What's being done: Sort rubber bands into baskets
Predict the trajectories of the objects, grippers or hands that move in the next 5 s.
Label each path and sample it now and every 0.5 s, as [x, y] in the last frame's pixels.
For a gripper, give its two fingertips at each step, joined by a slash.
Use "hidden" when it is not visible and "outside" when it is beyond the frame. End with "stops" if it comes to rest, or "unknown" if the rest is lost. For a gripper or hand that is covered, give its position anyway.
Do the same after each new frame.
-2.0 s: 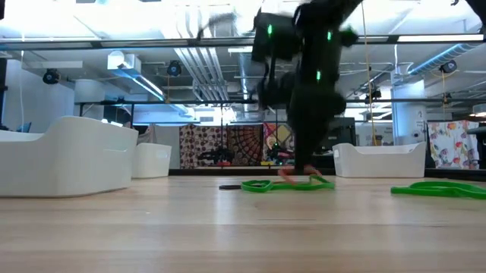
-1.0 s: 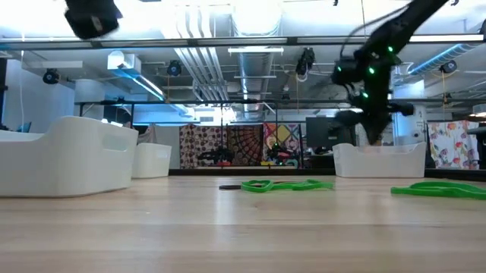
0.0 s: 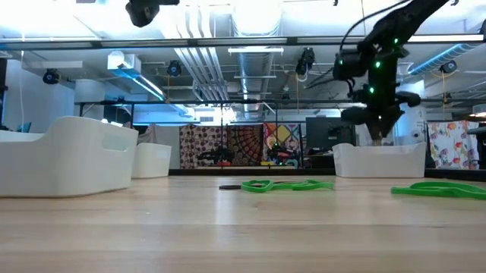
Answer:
green rubber band: [257, 186] [257, 186] [257, 186] [257, 186] [257, 186] [257, 186] [256, 186] [250, 157] [204, 40] [6, 32] hidden
robot's left gripper: [176, 0]/outside outside [188, 4]/outside [252, 76]/[252, 70] [256, 150]/[258, 149] [256, 163]/[256, 164] [248, 201]/[248, 204] [252, 189]/[253, 189] outside [8, 51]/[8, 51] [36, 161]/[36, 161]
robot's right gripper: [376, 140]/[384, 137] [365, 122]/[372, 121] [354, 49]/[359, 59] outside outside outside outside outside outside outside outside

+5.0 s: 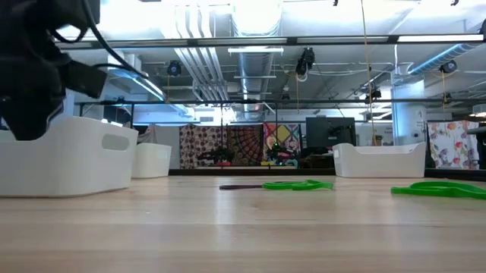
green rubber band: [286, 185] [286, 185] [286, 185] [286, 185] [286, 185] [286, 185] [283, 185] [282, 185] [191, 112] hidden hidden
robot's left gripper: [36, 161]/[36, 161] [35, 151]/[31, 151] [111, 59]/[108, 34] [220, 33]/outside [269, 127]/[285, 114] [291, 165]/[299, 165] [277, 182]/[283, 184] [276, 186]/[276, 186] [223, 80]/[223, 80] [80, 107]/[80, 107] [32, 172]/[33, 173]

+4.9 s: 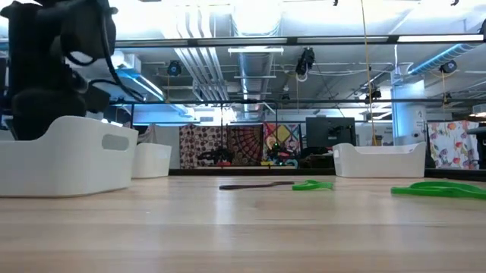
green rubber band: [313, 185] [313, 185] [313, 185] [313, 185] [313, 185] [294, 174] [235, 143] [190, 187] stops
robot's left gripper: [37, 170]/[37, 170] [69, 113]/[74, 109] [252, 56]/[259, 39] [302, 146]/[316, 141] [297, 192]/[313, 195] [294, 195]/[294, 195] [216, 84]/[216, 84] [118, 71]/[118, 71] [192, 128]/[193, 125] [186, 190]/[184, 192] [182, 187]/[182, 187]

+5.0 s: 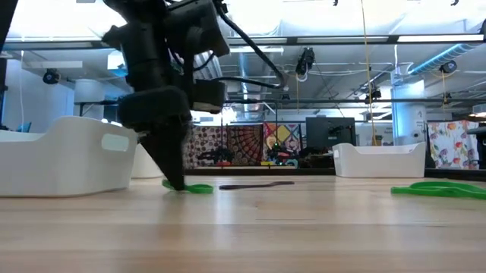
green rubber band: [188, 187] [140, 42] [49, 114] hidden hidden hidden hidden hidden hidden hidden hidden
green rubber band: [439, 190] [439, 190] [439, 190] [439, 190] [439, 190] [439, 190] [439, 190] [439, 190] [439, 189] [376, 147] [259, 133]
green rubber band: [446, 190] [446, 190] [446, 190] [446, 190] [446, 190] [446, 190] [446, 190] [446, 190] [446, 190] [379, 157] [309, 172]
robot's left gripper: [182, 187]/[182, 187] [130, 41]/[130, 41] [39, 126]/[39, 126] [7, 170]/[6, 169] [80, 69]/[79, 50] [246, 26]/outside [343, 118]/[363, 106] [394, 175]/[413, 177] [394, 199]/[396, 200] [358, 138]/[358, 138] [266, 97]/[266, 97]
robot's right gripper: outside outside outside outside outside outside outside outside [458, 60]/[460, 70] [438, 71]/[440, 78] [426, 93]/[419, 99]

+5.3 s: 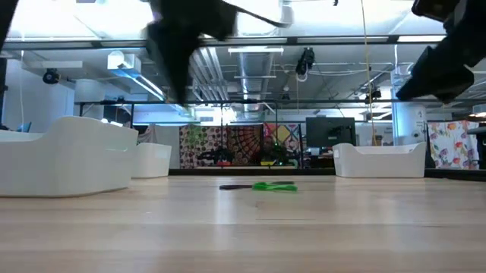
green rubber band: [274, 187] [275, 187] [275, 187] [275, 187] [275, 187] [275, 187] [275, 187] [273, 187] [257, 115] hidden hidden
robot's left gripper: [185, 101]/[185, 101] [65, 107]/[65, 107] [25, 159]/[27, 160] [92, 68]/[100, 55] [206, 60]/[217, 36] [272, 131]/[278, 119] [285, 173]/[292, 171] [273, 204]/[276, 206] [274, 122]/[274, 122] [120, 43]/[120, 43] [56, 136]/[56, 136]
robot's right gripper: [416, 79]/[402, 96] [395, 90]/[385, 108] [335, 78]/[338, 97] [320, 51]/[323, 68] [352, 10]/[350, 27] outside outside/[406, 9] outside/[406, 9] outside outside/[366, 8] outside/[343, 17]

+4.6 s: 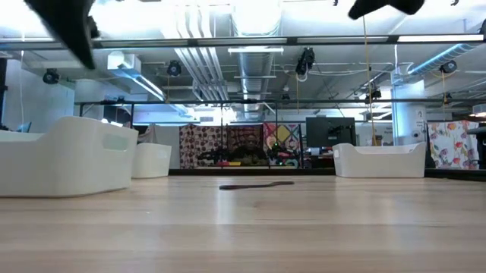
dark purple rubber band: [257, 185] [257, 185] [257, 185] [257, 185] [256, 185] [243, 178] [220, 165] hidden hidden hidden hidden
robot's left gripper: [92, 65]/[92, 65] [57, 134]/[57, 134] [218, 26]/[222, 14] [260, 132]/[275, 127] [256, 183]/[268, 183] [243, 202]/[243, 202] [206, 139]/[206, 139] [147, 119]/[147, 119] [141, 159]/[141, 159] [149, 141]/[158, 141] [150, 85]/[158, 75]
robot's right gripper: outside/[353, 14] outside/[343, 16] outside/[344, 3] outside outside outside outside outside outside/[277, 4] outside/[274, 10] outside/[267, 5]

